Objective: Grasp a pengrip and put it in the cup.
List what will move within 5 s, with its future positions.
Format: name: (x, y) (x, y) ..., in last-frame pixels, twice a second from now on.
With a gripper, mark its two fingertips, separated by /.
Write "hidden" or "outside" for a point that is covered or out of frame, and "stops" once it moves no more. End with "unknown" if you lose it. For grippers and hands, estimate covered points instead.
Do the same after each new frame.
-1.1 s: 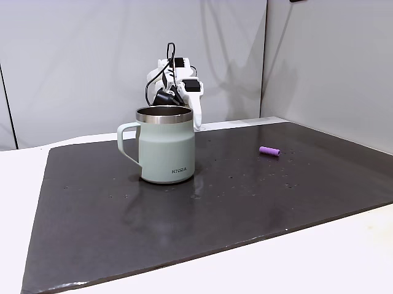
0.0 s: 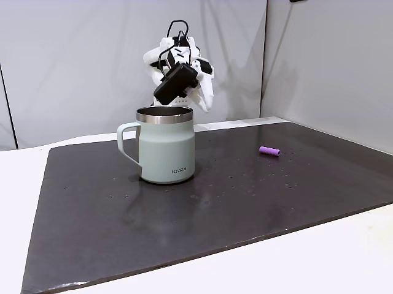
purple pen grip: (270, 151) (270, 151) (270, 151) (270, 151) (270, 151) (270, 151) (270, 151) (264, 137) (257, 120) (211, 106) (192, 88)
white robot gripper: (206, 113)/(209, 110) (223, 97)/(228, 94) (249, 92)/(254, 88) (259, 107)/(267, 103) (264, 127)/(277, 123) (266, 140)/(279, 136) (266, 153)/(279, 148) (260, 141)/(272, 137) (253, 124)/(263, 120) (206, 110)/(216, 107) (187, 93)/(197, 90)

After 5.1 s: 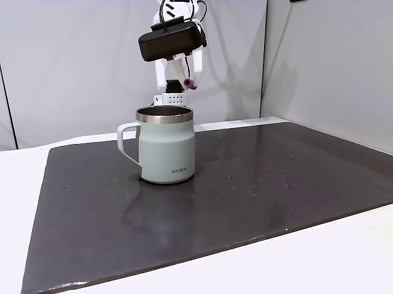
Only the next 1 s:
purple pen grip: (190, 84) (183, 97) (175, 111)
white robot gripper: (185, 89)/(195, 86) (178, 89)/(190, 87) (171, 88)/(185, 89)

